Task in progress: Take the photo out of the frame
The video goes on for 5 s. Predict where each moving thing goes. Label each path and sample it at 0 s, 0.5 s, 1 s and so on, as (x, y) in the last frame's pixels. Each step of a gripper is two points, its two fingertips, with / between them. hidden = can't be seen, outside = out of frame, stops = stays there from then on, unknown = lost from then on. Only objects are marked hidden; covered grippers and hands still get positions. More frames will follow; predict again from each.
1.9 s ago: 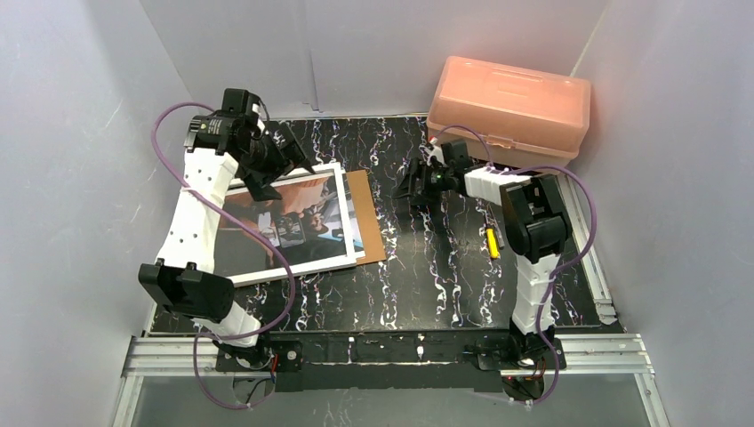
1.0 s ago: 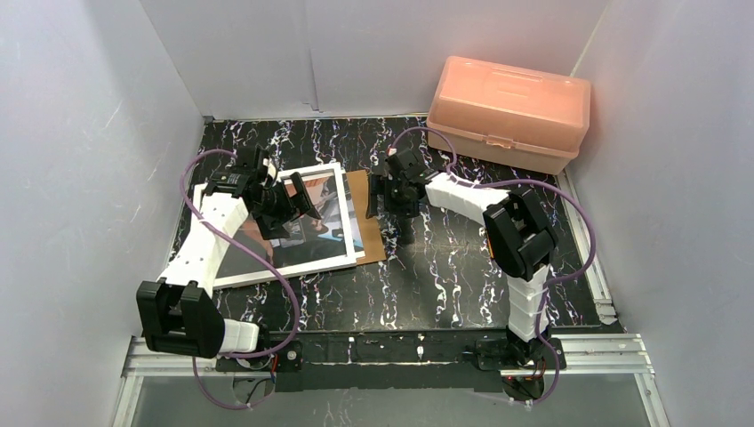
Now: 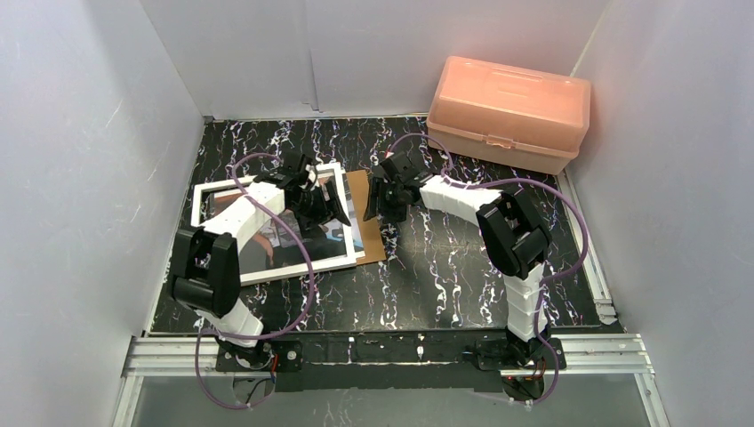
white picture frame: (269, 224) (269, 224) (270, 224) (276, 224) (279, 223) (278, 223) (278, 223) (278, 223) (280, 223) (287, 223) (308, 221)
printed photo: (283, 225) (283, 225) (283, 225) (283, 225) (283, 225) (283, 225) (283, 225) (283, 225) (284, 225) (289, 224) (309, 221)
brown backing board: (299, 225) (299, 225) (299, 225) (299, 225) (299, 225) (299, 225) (299, 225) (299, 225) (299, 225) (302, 225) (315, 222)
robot's left gripper: (327, 236)/(349, 224) (334, 235)/(354, 224) (345, 236)/(358, 229) (354, 238)/(364, 233) (351, 238)/(377, 226) (295, 218)/(324, 200) (259, 231)/(288, 208) (247, 240)/(276, 215) (247, 240)/(276, 215) (247, 243)/(276, 218) (250, 246)/(279, 221)
robot's right gripper: (366, 218)/(383, 221) (370, 224)/(381, 226) (376, 227)/(385, 229) (374, 229)/(381, 231) (380, 224)/(392, 228) (374, 219)/(400, 224) (357, 224)/(385, 223) (352, 225)/(381, 222) (359, 229)/(387, 225) (364, 230)/(387, 227) (383, 226)/(394, 225)

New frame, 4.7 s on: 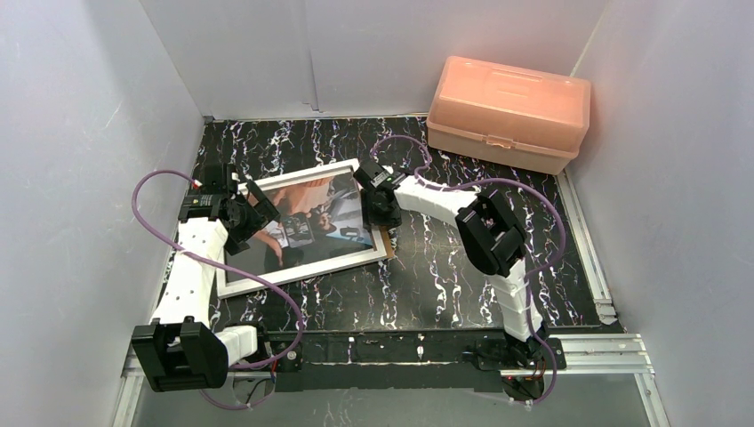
white picture frame: (292, 223) (321, 219) (346, 216) stops
printed photo: (293, 223) (323, 219) (346, 216) stops
brown backing board: (305, 224) (324, 221) hidden hidden hidden hidden hidden hidden hidden hidden hidden
robot's left gripper: (248, 245)/(277, 220) (254, 245)/(282, 220) (262, 248)/(289, 224) (261, 227)/(288, 206) (265, 180)/(280, 172) (273, 173)/(274, 173) (282, 192)/(282, 191) (288, 225)/(289, 225) (282, 205)/(284, 204) (273, 172)/(274, 172) (268, 176)/(269, 176)
robot's right gripper: (372, 228)/(389, 227) (400, 224)/(409, 223) (424, 215)/(447, 215) (418, 210)/(448, 211) (430, 221)/(455, 225) (448, 247)/(448, 247) (441, 252)/(441, 252) (439, 240)/(439, 240) (439, 237)/(439, 237) (446, 243)/(446, 243) (443, 246)/(443, 246)

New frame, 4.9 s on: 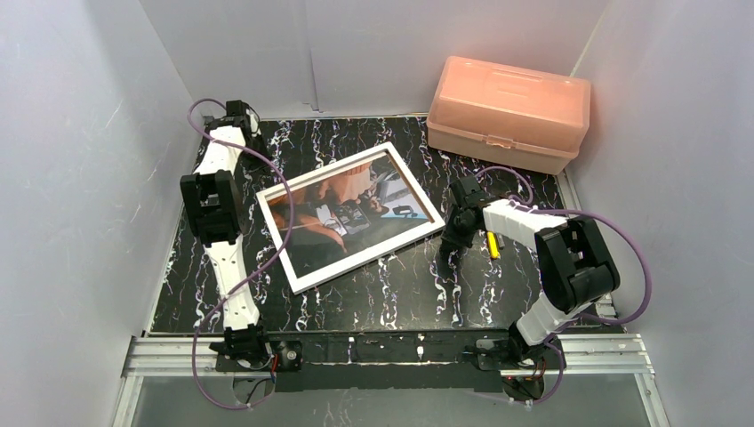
white picture frame: (344, 213) (352, 216) (361, 218) (374, 219) (375, 219) (375, 219) (375, 219) (375, 219) (375, 219) (379, 218) (383, 216)
printed photo: (345, 215) (353, 217) (361, 219) (374, 220) (375, 221) (375, 221) (375, 221) (375, 221) (375, 221) (379, 219) (381, 217)
robot's left gripper: (269, 174)/(270, 174) (270, 190)/(271, 190) (279, 229)/(280, 228) (309, 268)/(310, 267) (304, 255)/(305, 255) (287, 241)/(293, 238) (284, 258)/(311, 240) (305, 246)/(326, 236) (314, 237)/(326, 233) (320, 231)/(328, 229) (323, 227)/(335, 225)
robot's right gripper: (444, 246)/(444, 246) (435, 236)/(435, 236) (439, 218)/(439, 218) (436, 201)/(436, 201) (444, 201)/(444, 201) (453, 198)/(468, 201) (447, 208)/(476, 215) (431, 220)/(452, 224) (430, 227)/(448, 229) (435, 239)/(449, 240) (434, 240)/(450, 242)

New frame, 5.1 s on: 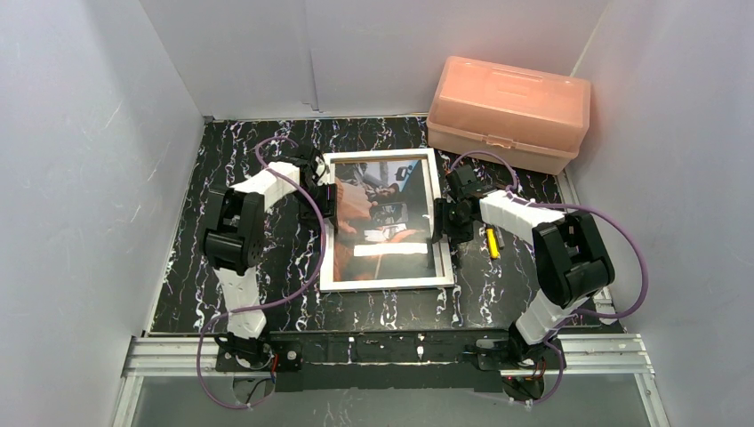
white picture frame: (383, 216) (383, 216) (382, 216) (382, 216) (381, 216) (380, 217) (374, 217) (366, 216) stops
printed photo: (382, 217) (382, 217) (382, 217) (382, 217) (381, 217) (381, 217) (376, 217) (369, 217) stops
robot's left gripper: (320, 229)/(337, 226) (308, 238)/(327, 233) (306, 243)/(325, 238) (306, 244)/(324, 240) (305, 244)/(322, 240) (303, 245)/(321, 241) (302, 246)/(319, 242) (301, 247)/(318, 243) (306, 244)/(323, 241) (312, 242)/(330, 239) (323, 244)/(340, 241)
robot's right gripper: (434, 240)/(451, 242) (437, 236)/(447, 236) (439, 237)/(446, 237) (438, 236)/(445, 236) (438, 235)/(445, 236) (436, 238)/(443, 239) (429, 237)/(436, 237) (417, 237)/(429, 237) (407, 238)/(422, 238) (402, 236)/(424, 237) (400, 237)/(425, 238)

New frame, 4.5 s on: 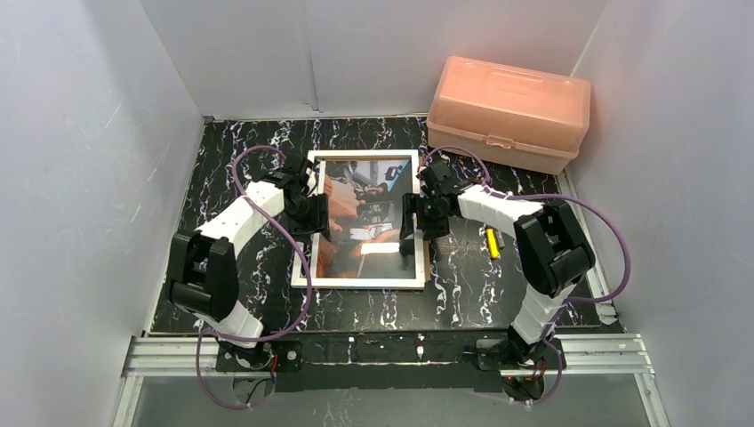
robot's left gripper: (313, 242)/(330, 239) (323, 244)/(340, 241) (324, 244)/(341, 241) (325, 245)/(343, 242) (338, 247)/(356, 245) (366, 242)/(397, 245) (379, 236)/(414, 242) (388, 234)/(421, 239) (389, 226)/(420, 231) stops
robot's right gripper: (402, 236)/(425, 237) (400, 237)/(425, 238) (398, 236)/(425, 238) (405, 238)/(422, 240) (400, 237)/(414, 240) (424, 242)/(424, 242) (422, 256)/(422, 256) stops

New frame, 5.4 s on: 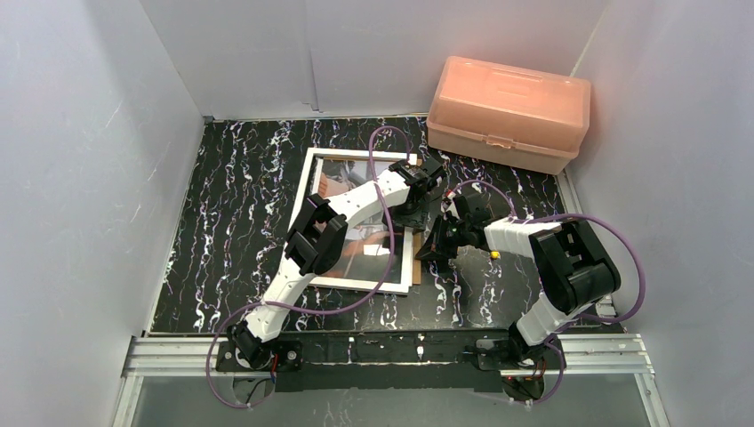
white picture frame: (352, 217) (347, 215) (342, 215) (341, 215) (340, 215) (338, 214) (337, 213) (327, 212) (317, 212) stops
robot's left gripper: (391, 227)/(411, 231) (391, 226)/(404, 229) (387, 224)/(398, 227) (382, 224)/(403, 229) (384, 226)/(400, 229) (385, 228)/(392, 230) (383, 227)/(390, 229) (380, 228)/(387, 229) (367, 226)/(381, 227) (368, 228)/(390, 232) (369, 232)/(377, 233)
robot's right gripper: (418, 256)/(418, 256) (418, 256)/(418, 256) (418, 256)/(418, 256) (418, 256)/(418, 256) (418, 256)/(418, 256) (413, 249)/(413, 249) (397, 243)/(397, 243) stops

